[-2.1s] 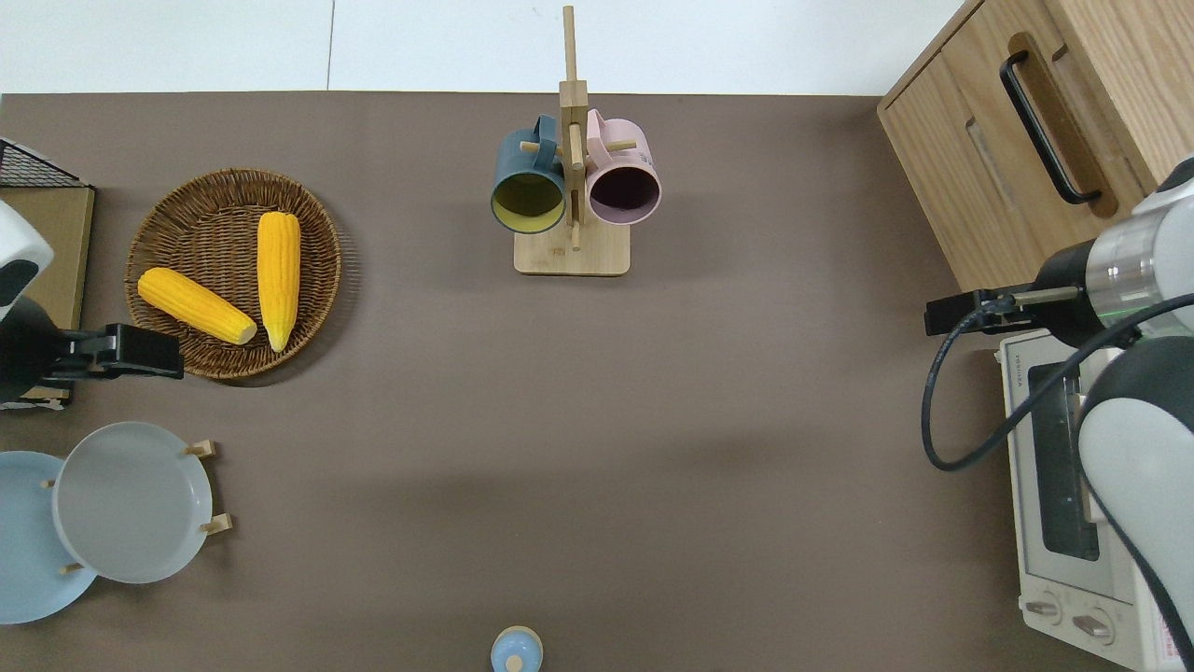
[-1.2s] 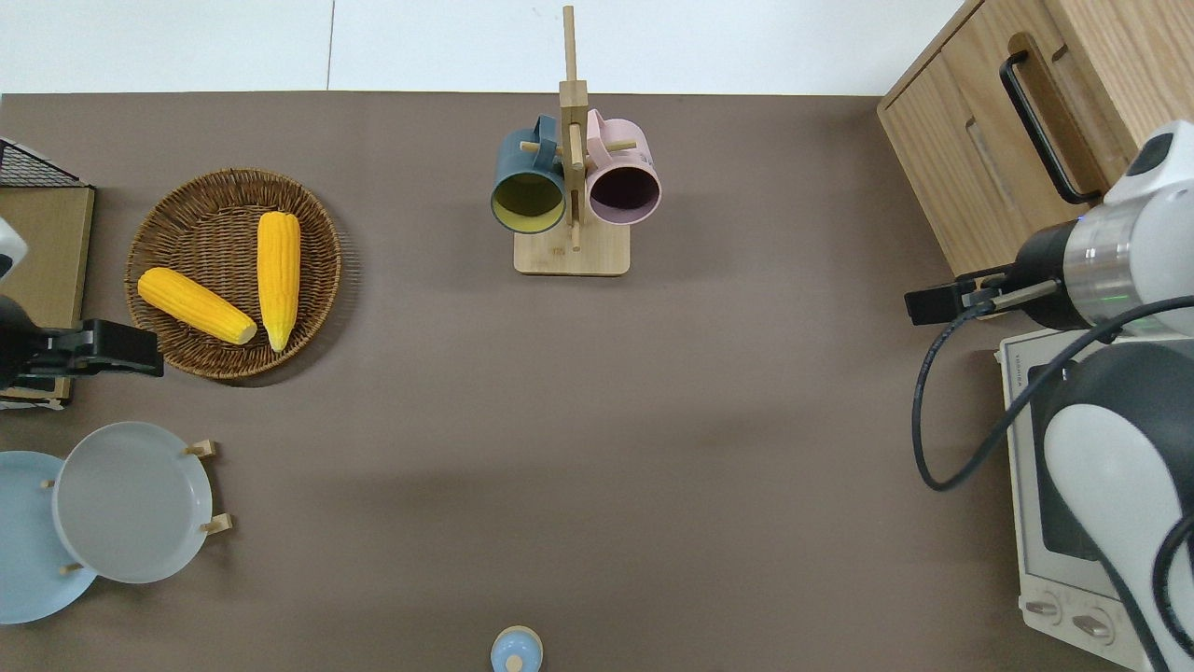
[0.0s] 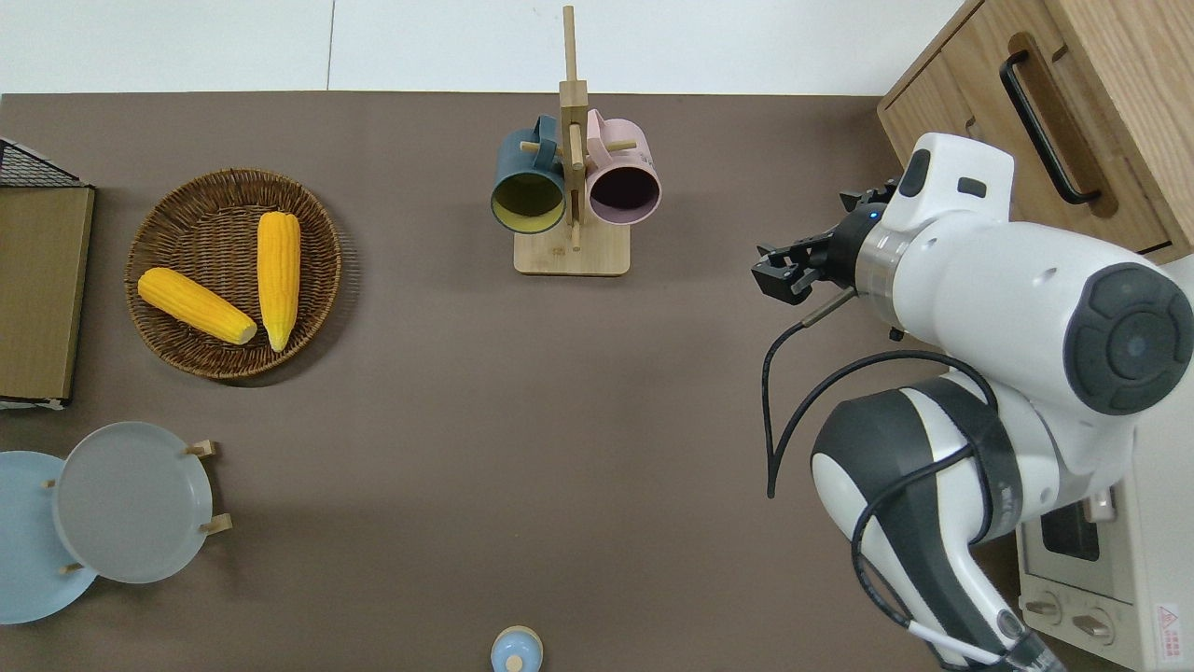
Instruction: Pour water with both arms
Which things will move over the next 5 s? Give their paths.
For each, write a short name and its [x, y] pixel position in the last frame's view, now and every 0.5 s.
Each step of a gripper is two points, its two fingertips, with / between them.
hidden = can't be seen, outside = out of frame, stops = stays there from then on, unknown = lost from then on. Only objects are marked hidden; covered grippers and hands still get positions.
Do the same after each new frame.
right gripper: [757, 259]/[770, 291] [716, 256]/[729, 291] [685, 256]/[701, 289] [661, 231]/[677, 264] [643, 222]/[659, 250] [632, 217]/[649, 241] [632, 210]/[649, 234] [628, 202]/[646, 227] stops

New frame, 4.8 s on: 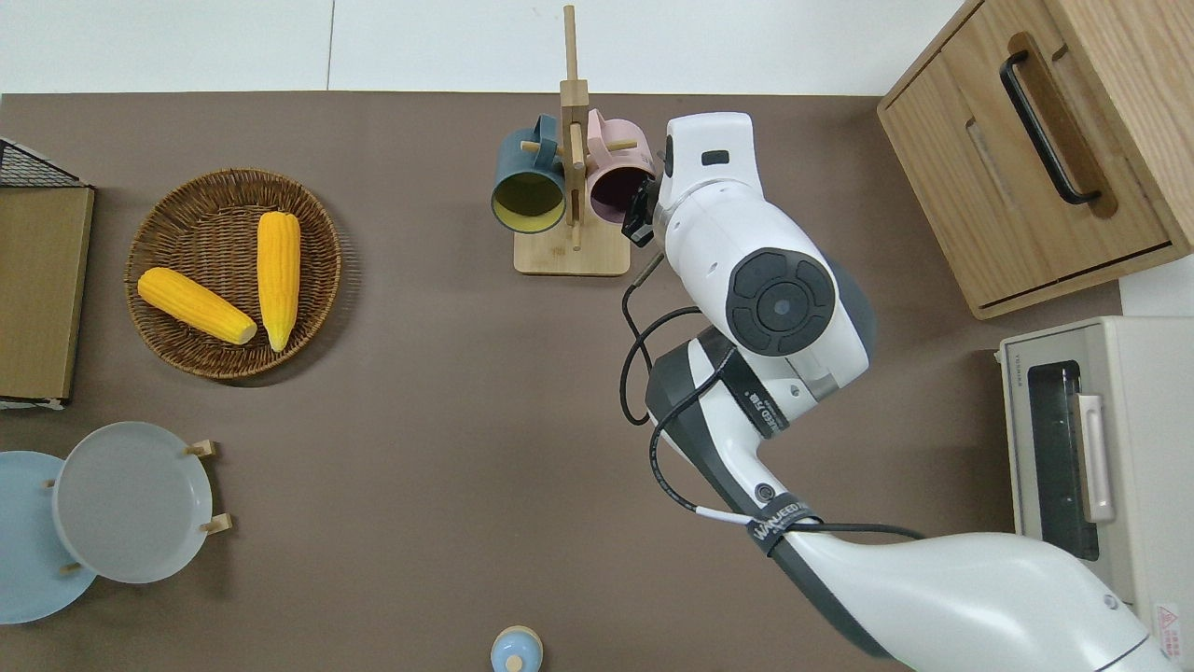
right gripper: [629, 196]/[649, 220] [629, 194]/[649, 216] [631, 192]/[649, 213] [635, 193]/[650, 208] [638, 194]/[651, 203] [638, 194]/[651, 203] [638, 194]/[651, 203] [638, 193]/[651, 202] [638, 190]/[651, 199] [641, 188]/[654, 197] [647, 188]/[660, 197]

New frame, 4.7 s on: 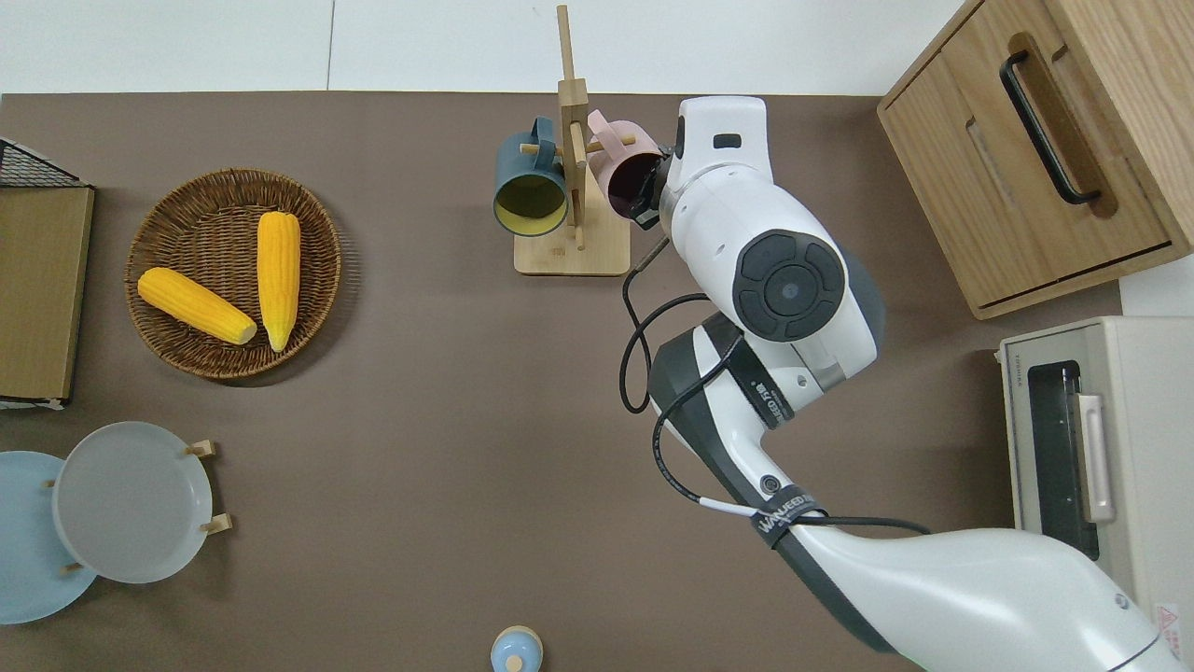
pink mug: [629, 166] [637, 168] [643, 171] [657, 174] [693, 176] [762, 186] [800, 236] [756, 285] [658, 329] [558, 369] [488, 385]
clear glass cup: hidden hidden hidden hidden hidden hidden hidden hidden [9, 325] [57, 370] [128, 413]
left gripper: outside outside outside outside outside outside outside outside outside [40, 379]/[45, 334] [121, 421]/[128, 383]
right gripper: [644, 187]/[657, 196] [651, 189]/[664, 198] [656, 192]/[670, 201] [670, 195]/[683, 204] [707, 199]/[720, 208] [775, 207]/[788, 217] [815, 249]/[830, 256] [778, 289]/[794, 293] [684, 326]/[700, 328] [574, 364]/[589, 365] [499, 380]/[513, 380]

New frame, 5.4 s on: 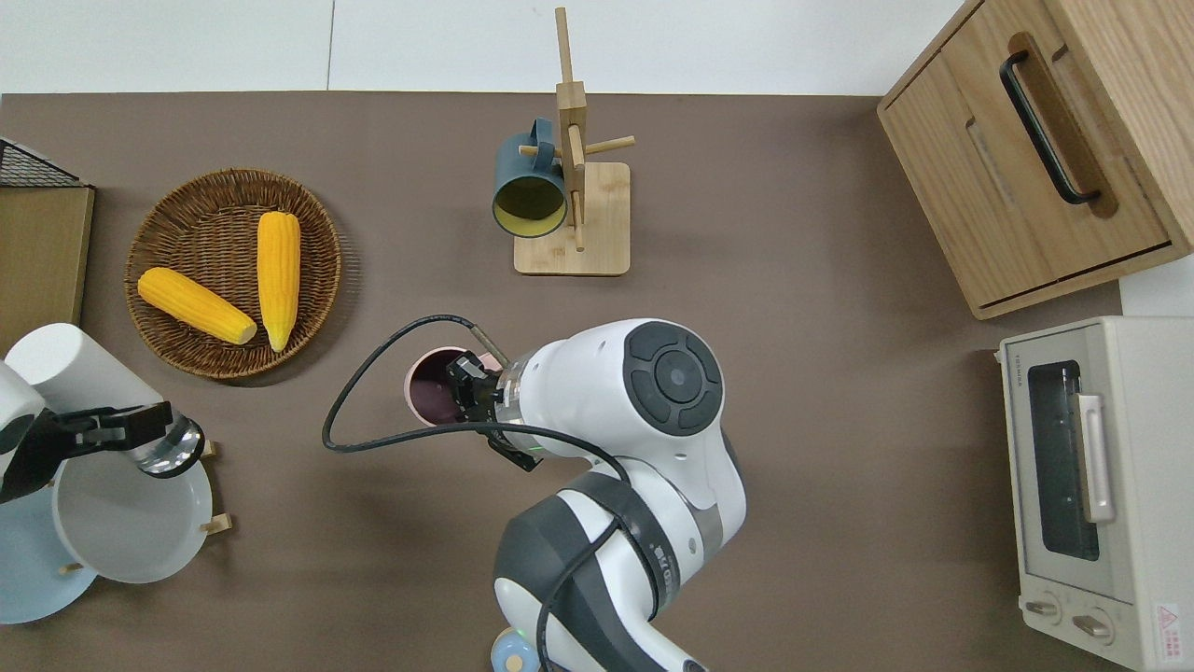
pink mug: [451, 386] [427, 392] [402, 398] [386, 405] [384, 414] [404, 414] stops
clear glass cup: [164, 442] [177, 451] [191, 459] [201, 465] [203, 465] [205, 465] [206, 466] [210, 469] [226, 477] [254, 487] [287, 505]
left gripper: [160, 454]/[170, 416] [174, 461]/[184, 425] [188, 469]/[199, 434] [199, 474]/[210, 441] [202, 474]/[213, 441] [203, 474]/[214, 441] [204, 475]/[215, 441] [208, 478]/[219, 443] [227, 487]/[240, 452] [253, 497]/[273, 466] [275, 510]/[310, 488]
right gripper: [461, 383]/[476, 383] [434, 387]/[449, 387] [408, 391]/[423, 391] [391, 395]/[405, 395] [394, 399]/[407, 398] [406, 401]/[419, 398] [406, 401]/[419, 397] [405, 400]/[418, 395] [403, 399]/[428, 389] [422, 377]/[448, 367] [516, 351]/[529, 333]

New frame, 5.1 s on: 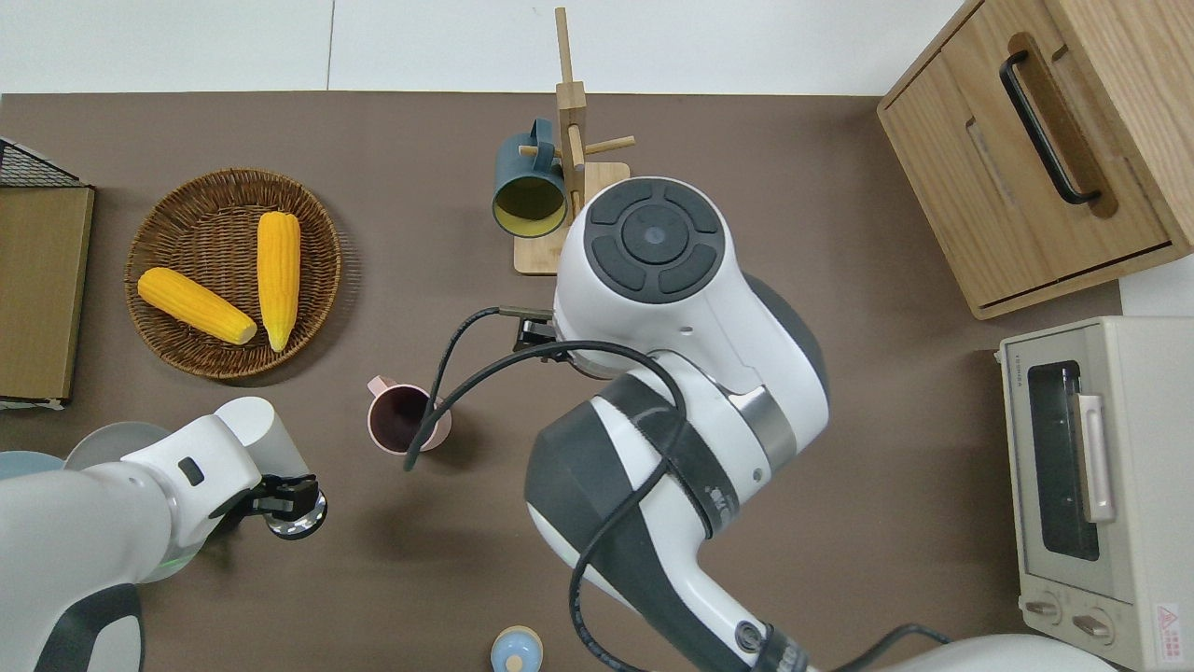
clear glass cup: [291, 508] [337, 529] [363, 544] [379, 552] [375, 543] [369, 532] stops
left gripper: [278, 511]/[315, 491] [320, 527]/[365, 518] [346, 536]/[397, 534] [361, 534]/[417, 537] [356, 517]/[415, 522] [351, 498]/[410, 502] stops
right gripper: [528, 347]/[539, 329] [648, 356]/[652, 349] [797, 334]/[803, 358] [893, 334]/[901, 358] [896, 331]/[903, 356] [910, 321]/[916, 347] stops

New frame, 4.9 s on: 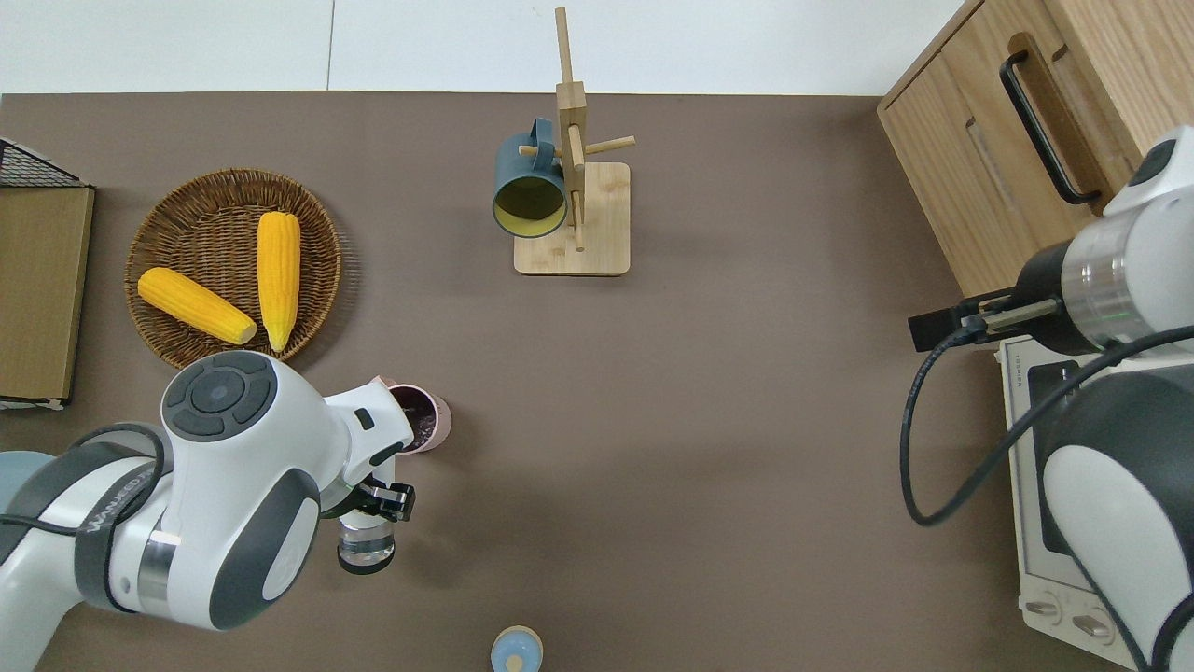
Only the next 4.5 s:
clear glass cup: [368, 536] [368, 536] [366, 536] [362, 535] [358, 530] [265, 458] [172, 386] [96, 332] [62, 312] hidden
left gripper: [349, 500]/[409, 504] [349, 500]/[409, 504] [347, 506]/[405, 509] [342, 520]/[394, 518] [338, 517]/[388, 513] [249, 455]/[283, 438] [159, 393]/[179, 363] [83, 345]/[93, 307] [45, 325]/[54, 286] outside

